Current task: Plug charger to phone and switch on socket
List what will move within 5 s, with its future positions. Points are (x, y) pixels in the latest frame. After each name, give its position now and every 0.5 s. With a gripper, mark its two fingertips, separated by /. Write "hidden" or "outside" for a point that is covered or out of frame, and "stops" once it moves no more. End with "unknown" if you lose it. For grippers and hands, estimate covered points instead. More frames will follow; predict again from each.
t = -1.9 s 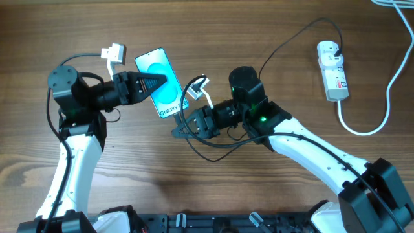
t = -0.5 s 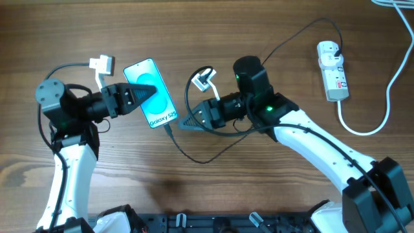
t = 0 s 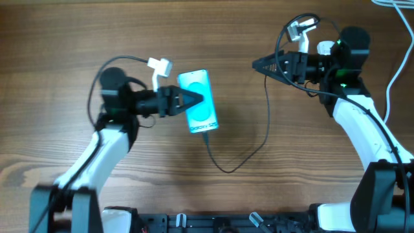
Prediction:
smartphone with turquoise screen: (198, 101) (214, 105) (213, 116) (216, 120) (218, 121) (219, 119) (221, 117) (225, 114) stops
black charging cable: (268, 102) (279, 105) (281, 108) (283, 110) (284, 110) (285, 110) stops
robot's left gripper: (202, 98)/(202, 98) (218, 101)/(218, 101) (215, 114)/(216, 114) (216, 120)/(219, 119) (216, 121)/(218, 120) (216, 120)/(220, 118) (215, 119)/(220, 118) (212, 111)/(217, 111) (175, 113)/(182, 111) (155, 124)/(169, 122) (152, 138)/(166, 136)
robot's right gripper: (257, 67)/(254, 64) (286, 60)/(305, 66) (315, 96)/(344, 101) (314, 104)/(342, 110) (313, 104)/(342, 110) (309, 103)/(342, 110) (307, 103)/(343, 112) (305, 99)/(340, 108) (334, 76)/(334, 76) (347, 84)/(347, 84) (349, 62)/(349, 62)

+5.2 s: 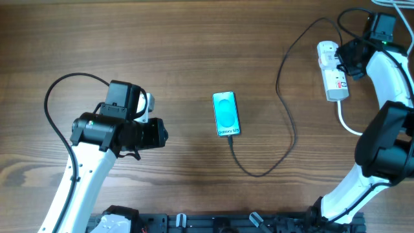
robot's left gripper: (151, 138)/(166, 136) (149, 141)/(165, 139) (149, 141)/(165, 139) (149, 141)/(165, 139) (149, 142)/(165, 139) (148, 142)/(165, 140) (148, 143)/(165, 141) stops
robot's right gripper: (347, 61)/(347, 61) (347, 64)/(347, 64) (343, 68)/(343, 68) (344, 65)/(345, 65) (338, 70)/(338, 70) (343, 67)/(343, 67) (342, 68)/(342, 68) (340, 69)/(340, 69) (344, 65)/(344, 65) (343, 67)/(343, 68) (340, 69)/(340, 69)

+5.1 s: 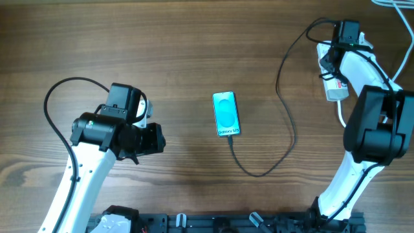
robot's left gripper: (148, 146)/(164, 143) (148, 146)/(163, 143) (132, 149)/(152, 150) (120, 161)/(155, 163) (120, 161)/(155, 163) (120, 161)/(155, 163) (120, 161)/(155, 163) (120, 161)/(155, 163) (117, 160)/(153, 162) (122, 125)/(153, 127) (116, 123)/(148, 123)
robot's right gripper: (339, 70)/(339, 70) (361, 61)/(361, 62) (413, 145)/outside (392, 161)/outside outside (327, 114)/(355, 109) (305, 115)/(329, 118) (300, 118)/(330, 118) stops

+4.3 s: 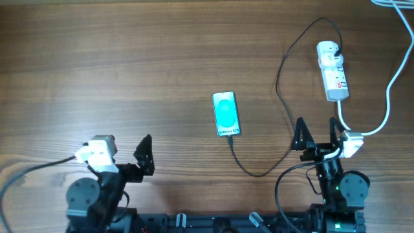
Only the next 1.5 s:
robot's left gripper: (115, 139)/(149, 138) (117, 123)/(149, 124) stops

